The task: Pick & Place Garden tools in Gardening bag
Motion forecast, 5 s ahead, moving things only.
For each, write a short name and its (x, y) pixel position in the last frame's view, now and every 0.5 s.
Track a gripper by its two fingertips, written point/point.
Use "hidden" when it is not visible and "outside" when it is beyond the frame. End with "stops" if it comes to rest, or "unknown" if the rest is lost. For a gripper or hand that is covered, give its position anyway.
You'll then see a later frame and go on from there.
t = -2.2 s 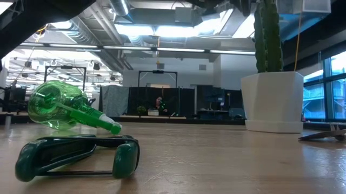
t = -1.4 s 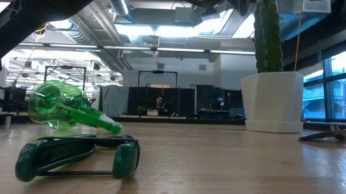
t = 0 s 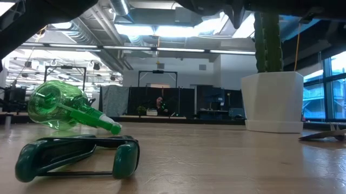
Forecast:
robot's left gripper: outside outside outside outside outside outside outside outside (290, 9)/(290, 9) (270, 17)/(270, 17) (278, 31)/(278, 31)

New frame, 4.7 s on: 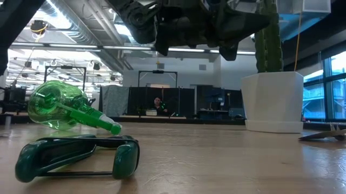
robot's left gripper: (270, 20)/(270, 20) (296, 36)/(296, 36) outside outside outside outside outside outside (341, 58)/(341, 58) outside outside

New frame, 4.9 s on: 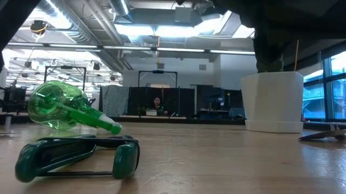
robot's left gripper: outside outside outside (293, 8)/(293, 8) (258, 57)/(258, 57) (257, 59)/(257, 59) (254, 61)/(254, 61) (260, 62)/(260, 62) (264, 60)/(264, 60) (257, 54)/(257, 54) (251, 22)/(251, 22)
robot's right gripper: outside outside outside outside outside outside outside outside (271, 20)/(271, 20) (246, 32)/(246, 32) outside

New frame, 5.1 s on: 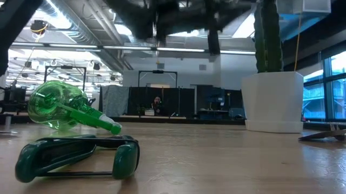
robot's left gripper: (252, 6)/(252, 6) outside outside (221, 13)/(221, 13) (216, 20)/(216, 20) (216, 20)/(216, 20) (216, 19)/(216, 19) (212, 24)/(212, 24) (206, 27)/(206, 27) (202, 32)/(202, 32) (198, 40)/(198, 40)

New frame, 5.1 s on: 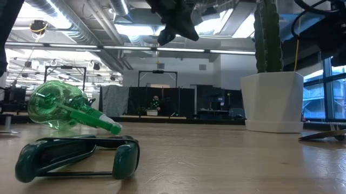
beige and green gardening bag: hidden hidden hidden hidden hidden (345, 87) (344, 87) (342, 89) (342, 90) (341, 92) (339, 91)
robot's left gripper: (197, 40)/(198, 40) (197, 40)/(198, 40) (199, 40)/(199, 40) (199, 40)/(199, 39) (199, 38)/(200, 37) (200, 37)/(200, 37) (200, 37)/(200, 37) (201, 36)/(201, 36) stops

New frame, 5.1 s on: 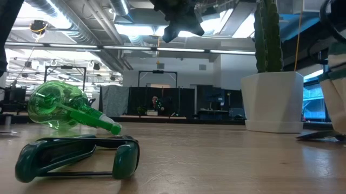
small hand rake with wooden handle: hidden hidden hidden hidden hidden (301, 61) (289, 46) hidden hidden hidden (283, 3)
metal garden trowel: (329, 135) (325, 136) (323, 134) (321, 134) (319, 134) stops
robot's left gripper: (203, 35)/(203, 34) (204, 33)/(204, 33) (209, 27)/(209, 27) (210, 26)/(210, 26) (215, 19)/(215, 19) (217, 14)/(217, 13) outside outside outside outside outside
robot's right gripper: outside outside outside outside outside (337, 70)/(339, 70) (292, 20)/(295, 23) outside outside outside outside/(280, 3)

